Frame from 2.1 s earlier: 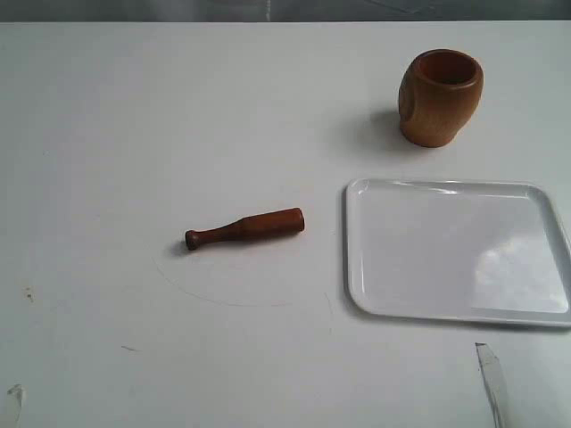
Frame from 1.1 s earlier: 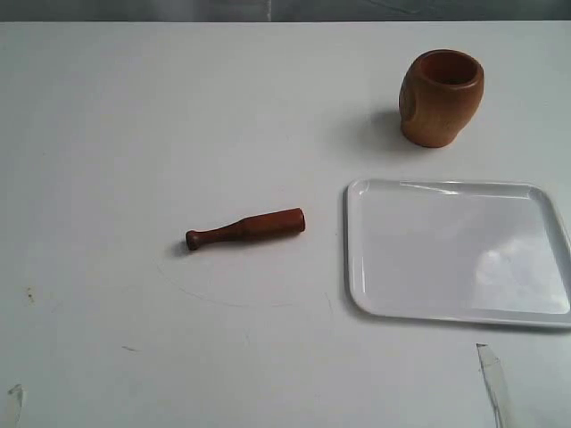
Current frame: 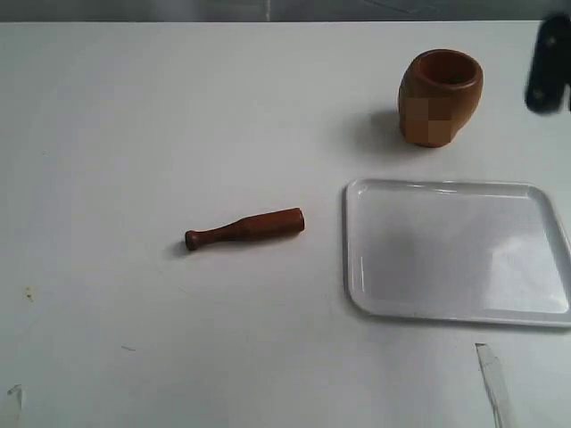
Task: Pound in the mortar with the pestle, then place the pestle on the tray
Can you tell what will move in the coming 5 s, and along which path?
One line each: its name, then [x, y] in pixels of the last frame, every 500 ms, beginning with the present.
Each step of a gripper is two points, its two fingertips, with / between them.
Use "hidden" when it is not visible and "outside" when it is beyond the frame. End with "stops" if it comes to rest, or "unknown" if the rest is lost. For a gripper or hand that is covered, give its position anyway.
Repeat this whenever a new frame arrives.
brown wooden pestle: [247, 228] [247, 228] [247, 228] [247, 228] [297, 173] [379, 82] [468, 20] [465, 49] [458, 24] [459, 12] [461, 7]
robot's right gripper: outside [295, 215]/[295, 215] [229, 248]/[220, 206] [213, 251]/[209, 216] [229, 240]/[225, 222] outside outside [482, 0]/outside outside [454, 25]/[475, 25] outside

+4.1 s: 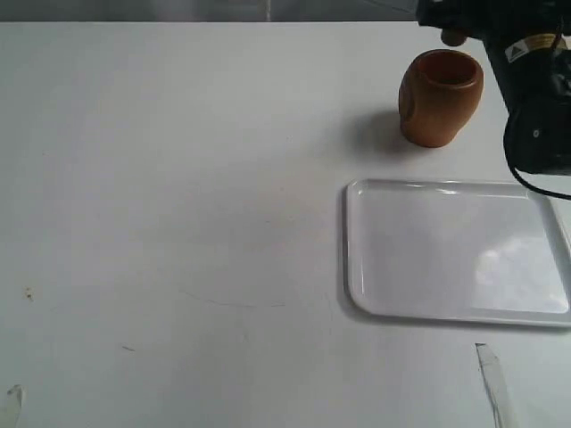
brown wooden pestle: [457, 16] [459, 11] [462, 6] [455, 36] [451, 50] hidden [451, 52] hidden hidden [510, 198] [477, 244]
robot's right gripper: outside [454, 28]/[474, 28] outside outside [450, 17]/[471, 15] outside [449, 27]/[470, 25] outside outside [479, 191]/[488, 169] [447, 229]/[451, 210]

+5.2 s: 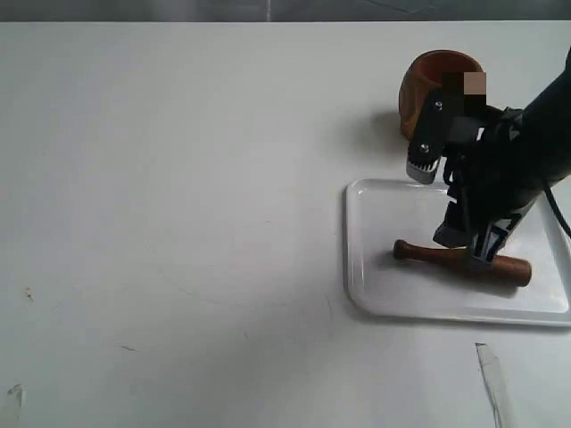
brown wooden pestle: [464, 262] [463, 277] [462, 290] [461, 298] stops
robot's right gripper: [444, 240]/[457, 195] [560, 68]/outside outside outside outside outside outside [566, 266]/[566, 266] [567, 257]/[567, 257] outside outside

